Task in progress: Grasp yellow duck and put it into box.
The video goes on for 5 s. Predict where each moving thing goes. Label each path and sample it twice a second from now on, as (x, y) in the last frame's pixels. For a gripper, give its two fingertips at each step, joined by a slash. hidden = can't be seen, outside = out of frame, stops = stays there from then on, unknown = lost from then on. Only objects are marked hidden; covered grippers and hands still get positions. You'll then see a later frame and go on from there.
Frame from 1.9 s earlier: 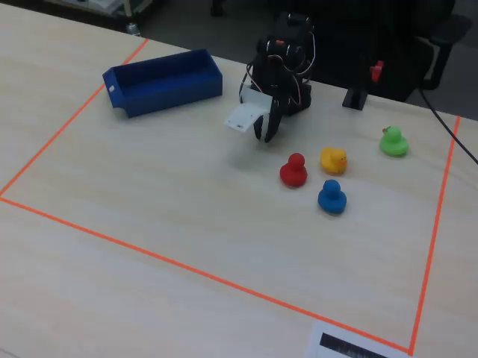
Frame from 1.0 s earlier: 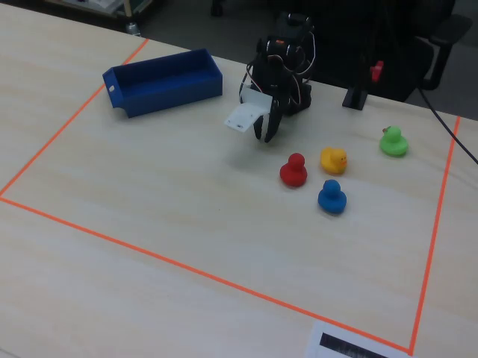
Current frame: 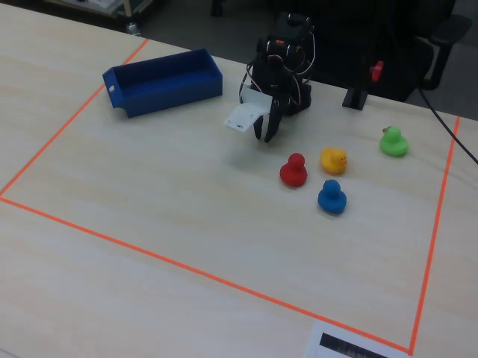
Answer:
gripper: (261, 141)/(264, 142) (261, 141)/(264, 142) (261, 141)/(264, 142) (261, 141)/(265, 143) (265, 127)/(272, 129) (256, 86)/(286, 94) (302, 108)/(333, 115) (324, 127)/(354, 135) (321, 141)/(350, 151) (330, 146)/(359, 155) (330, 152)/(358, 161)

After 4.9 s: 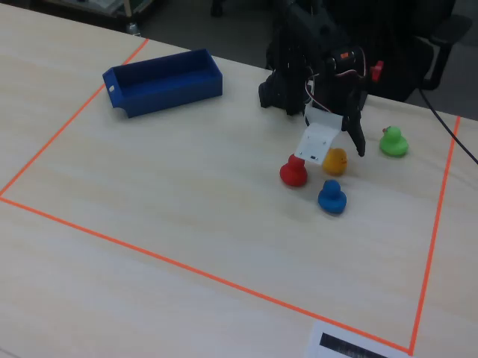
yellow duck: (334, 161) (334, 161) (334, 161) (332, 162) (321, 134) (276, 103) (194, 66) (156, 47) (156, 55) (155, 64) (155, 67)
gripper: (330, 150)/(358, 159) (330, 155)/(350, 161) (330, 158)/(345, 163) (331, 159)/(335, 161) (323, 146)/(327, 147) (285, 99)/(289, 100) (184, 61)/(186, 63) (149, 42)/(149, 45) (142, 50)/(142, 53) (157, 63)/(157, 66) (158, 65)/(158, 71)

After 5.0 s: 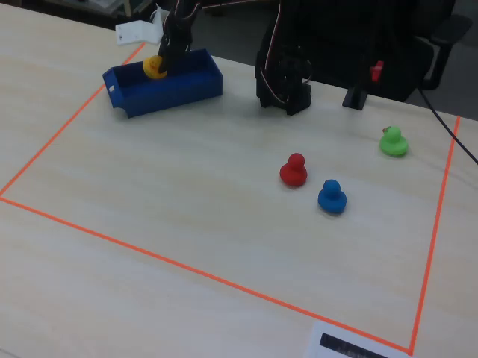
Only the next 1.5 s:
yellow duck: (155, 67) (129, 84) stops
gripper: (158, 65)/(158, 71) (148, 54)/(147, 57) (220, 76)/(220, 76) (254, 124)/(254, 124)

